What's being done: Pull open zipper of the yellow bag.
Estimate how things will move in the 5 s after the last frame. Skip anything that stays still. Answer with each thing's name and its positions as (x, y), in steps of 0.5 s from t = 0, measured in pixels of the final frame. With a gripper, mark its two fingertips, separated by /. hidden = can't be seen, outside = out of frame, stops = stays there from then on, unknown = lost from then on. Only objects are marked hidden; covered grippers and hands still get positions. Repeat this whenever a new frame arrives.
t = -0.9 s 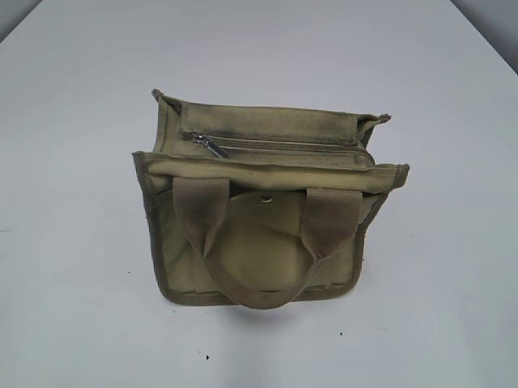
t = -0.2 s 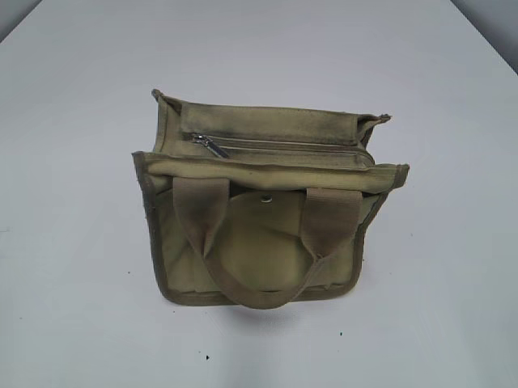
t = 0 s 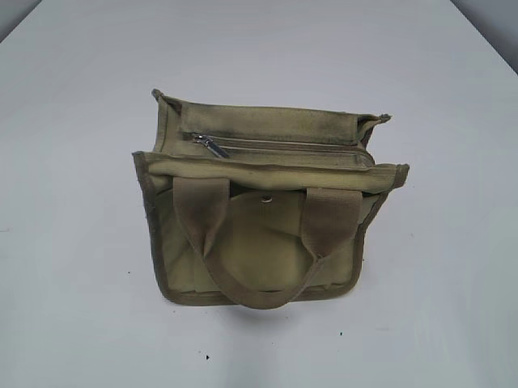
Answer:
metal zipper pull: (210, 145) (210, 145) (210, 145) (211, 144) (212, 144) (212, 144) (212, 133) hidden (215, 130) (259, 134) (397, 141)
robot's left gripper: outside outside outside (19, 89)/(45, 65) (153, 118)/(175, 94) (191, 135)/(213, 113) (210, 105)/(210, 104) (209, 106)/(210, 106) (209, 107)/(210, 106) (213, 105)/(213, 104) (214, 102)/(215, 102)
robot's right gripper: outside outside outside (463, 171)/(511, 131) (299, 138)/(330, 97) (224, 131)/(245, 100) (214, 136)/(235, 107) (199, 143)/(217, 112) (221, 139)/(226, 130) (257, 147)/(257, 147) (411, 159)/(411, 159)

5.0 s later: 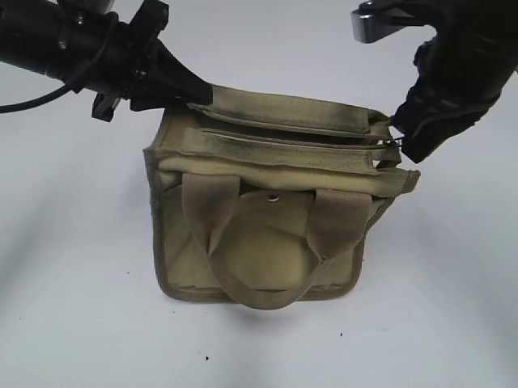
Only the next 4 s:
metal zipper pull: (397, 141) (373, 159) stops
robot's left gripper: (214, 102)/(215, 102) (192, 103)/(206, 92) outside outside stops
robot's right gripper: (411, 159)/(411, 159) (400, 148)/(429, 134) (506, 230)/outside outside stops

